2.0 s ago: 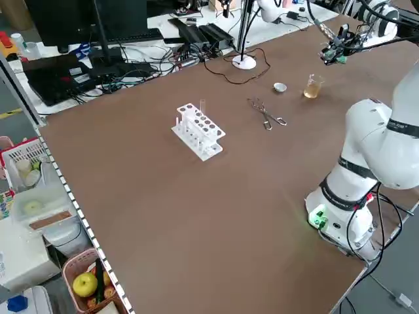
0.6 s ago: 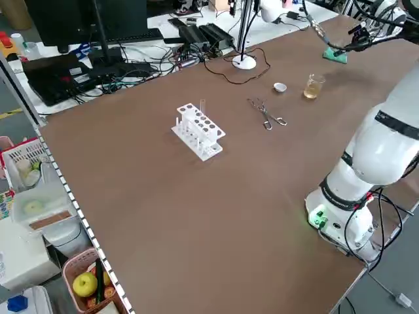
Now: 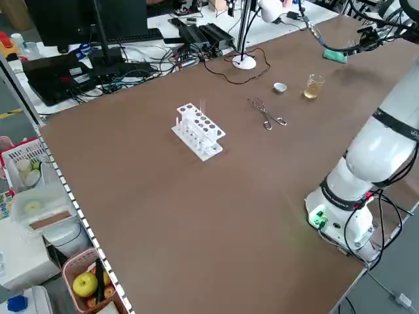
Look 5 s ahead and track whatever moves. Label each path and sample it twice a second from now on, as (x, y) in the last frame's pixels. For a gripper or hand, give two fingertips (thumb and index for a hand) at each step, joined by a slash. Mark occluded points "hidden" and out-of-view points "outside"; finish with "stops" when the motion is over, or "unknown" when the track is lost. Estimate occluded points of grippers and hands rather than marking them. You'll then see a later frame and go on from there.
small clear glass beaker: (363, 43) (366, 51) (367, 57) (367, 56) (369, 60) (370, 63) (370, 65) stops
black robot gripper: (356, 44)/(367, 50) (357, 53)/(368, 57) (358, 60)/(369, 63) (358, 59)/(369, 63) (360, 62)/(370, 66) (360, 65)/(371, 69) (360, 67)/(371, 71) (359, 69)/(371, 73) (358, 69)/(372, 75) stops
human hand: outside outside (176, 15)/(171, 20) (160, 3)/(156, 7) outside outside outside outside outside outside outside

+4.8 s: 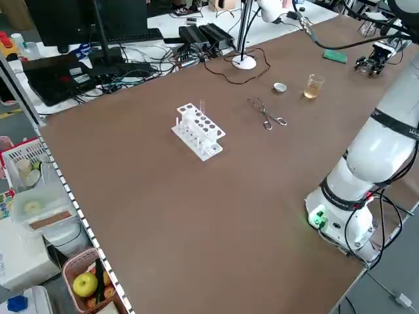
black robot gripper: (355, 69)/(372, 76) (356, 69)/(373, 76) (357, 69)/(374, 75) (359, 68)/(375, 75) (361, 67)/(377, 73) (363, 65)/(380, 71) (365, 62)/(382, 67) (367, 57)/(384, 63) outside outside outside

